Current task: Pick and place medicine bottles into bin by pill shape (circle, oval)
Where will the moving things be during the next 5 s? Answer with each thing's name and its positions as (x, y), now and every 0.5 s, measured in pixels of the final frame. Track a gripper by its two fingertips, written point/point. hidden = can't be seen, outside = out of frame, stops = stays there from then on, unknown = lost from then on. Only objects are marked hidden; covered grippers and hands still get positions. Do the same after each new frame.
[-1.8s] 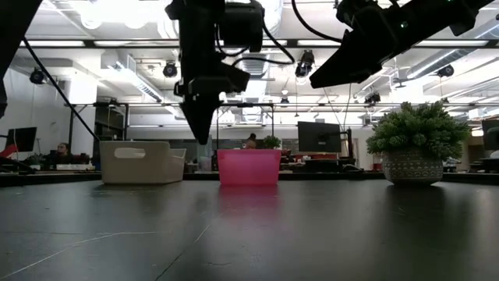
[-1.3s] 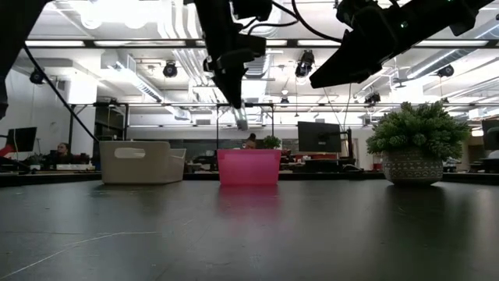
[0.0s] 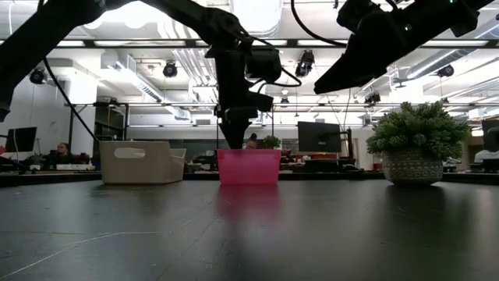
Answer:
left gripper: (238, 156)/(235, 156) (233, 159)/(232, 158) (228, 161)/(227, 160) (228, 162)/(227, 161) (228, 162)/(227, 161) (228, 161)/(227, 161) (228, 154)/(224, 153) (230, 111)/(223, 110) (233, 68)/(222, 66) (207, 48)/(195, 48) (172, 36)/(160, 38)
right gripper: (315, 84)/(316, 92) (311, 67)/(311, 74) (320, 53)/(322, 58) (338, 46)/(342, 50) (349, 37)/(354, 42) (354, 36)/(359, 41) (354, 36)/(359, 41) (354, 37)/(359, 42) (354, 38)/(359, 43) (356, 36)/(361, 42) (358, 34)/(363, 39)

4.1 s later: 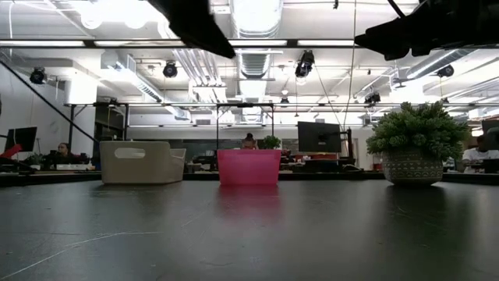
left gripper: (233, 57)/(221, 55) (198, 45)/(186, 45) (162, 32)/(151, 36) (143, 26)/(131, 31) (132, 26)/(121, 31) (119, 24)/(108, 30) (107, 19)/(96, 25) (109, 24)/(99, 30) (113, 35)/(103, 40) (114, 42)/(104, 46) (113, 44)/(103, 48)
right gripper: (354, 38)/(359, 44) (357, 36)/(361, 41) (359, 33)/(364, 39) (368, 29)/(373, 34) (384, 19)/(390, 24) (399, 7)/(405, 13) (405, 7)/(410, 13) (404, 13)/(410, 19) (402, 21)/(407, 27) (398, 43)/(404, 48) (395, 61)/(400, 65)

